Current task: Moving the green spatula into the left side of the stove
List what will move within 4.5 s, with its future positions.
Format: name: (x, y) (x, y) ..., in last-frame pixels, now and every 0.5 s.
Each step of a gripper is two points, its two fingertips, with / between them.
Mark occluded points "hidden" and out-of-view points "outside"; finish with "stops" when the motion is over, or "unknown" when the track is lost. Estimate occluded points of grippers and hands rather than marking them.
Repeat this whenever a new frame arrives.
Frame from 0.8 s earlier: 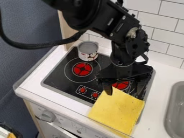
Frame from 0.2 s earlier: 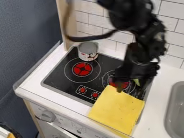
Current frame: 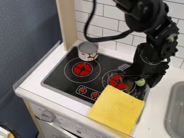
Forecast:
green-handled spatula: (131, 75) (131, 75) (131, 75) (130, 75) (129, 76) (117, 56) (88, 57) (62, 65) (63, 70) (63, 71)
black robot gripper: (128, 92)/(151, 87) (129, 86)/(149, 83) (130, 84)/(147, 81) (131, 86)/(145, 83) (131, 88)/(142, 84) (110, 68)/(124, 68) (78, 69)/(92, 70) (52, 75)/(63, 77) (52, 80)/(65, 83) (50, 78)/(66, 84)

